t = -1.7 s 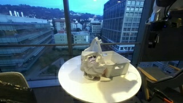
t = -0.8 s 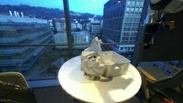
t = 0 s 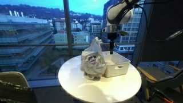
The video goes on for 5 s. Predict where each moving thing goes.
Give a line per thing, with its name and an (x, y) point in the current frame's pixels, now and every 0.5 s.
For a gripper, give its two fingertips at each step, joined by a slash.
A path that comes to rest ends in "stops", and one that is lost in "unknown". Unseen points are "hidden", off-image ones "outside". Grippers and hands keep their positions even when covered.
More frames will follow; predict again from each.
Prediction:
purple checkered cloth: (93, 61) (93, 61) (93, 61) hidden hidden hidden hidden (94, 61) (96, 56) (98, 44) (102, 37)
gripper: (112, 51)/(112, 54) (102, 50)/(104, 55) (96, 51)/(100, 55) (95, 54)/(99, 59) (95, 59)/(99, 63) (95, 61)/(98, 64) (97, 62)/(97, 63) (98, 58)/(98, 58) (102, 49)/(102, 49) (100, 30)/(100, 31) outside

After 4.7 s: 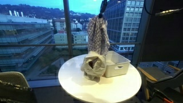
purple checkered cloth: (98, 37) (105, 37) (111, 37) (117, 39) (115, 54) (115, 60) (115, 63) stops
gripper: (100, 18)/(100, 18) outside outside (120, 20)/(120, 21) (115, 40)/(114, 40) (113, 52)/(113, 52) (111, 49)/(110, 51) (110, 46)/(109, 48) (106, 57)/(108, 59) (100, 57)/(103, 60) (96, 54)/(99, 58)

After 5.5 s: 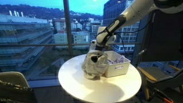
black bowl: (95, 63) hidden hidden hidden hidden hidden hidden hidden hidden hidden (95, 54)
gripper: (96, 57)/(99, 61) (97, 58)/(98, 63) (97, 60)/(98, 64) (96, 61)/(97, 65) (93, 62)/(96, 67) (93, 61)/(98, 65) (94, 62)/(96, 64) (96, 63)/(97, 64) (95, 62)/(96, 62) (95, 57)/(96, 57) (94, 52)/(94, 52)

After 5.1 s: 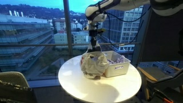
white plastic bag with red print: (94, 62) (95, 65) (95, 68) (95, 68) (95, 69) (95, 69) (95, 70) (95, 70) (95, 70) (95, 70) (94, 69)
black bowl: (94, 52) (97, 66) (99, 72) (99, 72) (99, 72) (99, 72) (99, 72) (99, 73) (99, 73) (99, 73) (99, 71)
gripper: (94, 50)/(94, 50) (96, 44)/(96, 44) (100, 45)/(100, 45) (99, 53)/(99, 53) (101, 55)/(103, 56) (100, 61)/(101, 64) (100, 64)/(101, 68) (101, 65)/(102, 70) (100, 66)/(101, 71) (100, 69)/(100, 72) (99, 70)/(99, 70)

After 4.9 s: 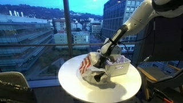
white plastic bag with red print: (95, 69) (94, 67) stops
black bowl: (99, 72) (99, 68) (99, 64) (100, 59) (100, 53) (104, 53) (110, 54) (111, 56) (110, 60) stops
gripper: (99, 70)/(99, 70) (101, 68)/(101, 68) (100, 64)/(100, 64) (98, 58)/(98, 59) (99, 50)/(99, 50) (109, 40)/(109, 41) (112, 47)/(112, 47) (114, 48)/(114, 49) (113, 44)/(111, 48) (104, 47)/(102, 54) (99, 59)/(98, 65)

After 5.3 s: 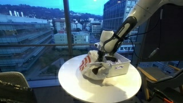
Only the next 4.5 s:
brown plush toy: (96, 71) (96, 71) (96, 71) (96, 71) (96, 71) hidden hidden hidden hidden (99, 62)
gripper: (99, 60)/(99, 66) (100, 63)/(101, 68) (101, 66)/(103, 71) (96, 66)/(97, 71) (94, 65)/(95, 70) (92, 66)/(93, 71) (92, 68)/(93, 71) (94, 69)/(94, 70) (96, 65)/(96, 65) (99, 60)/(100, 60)

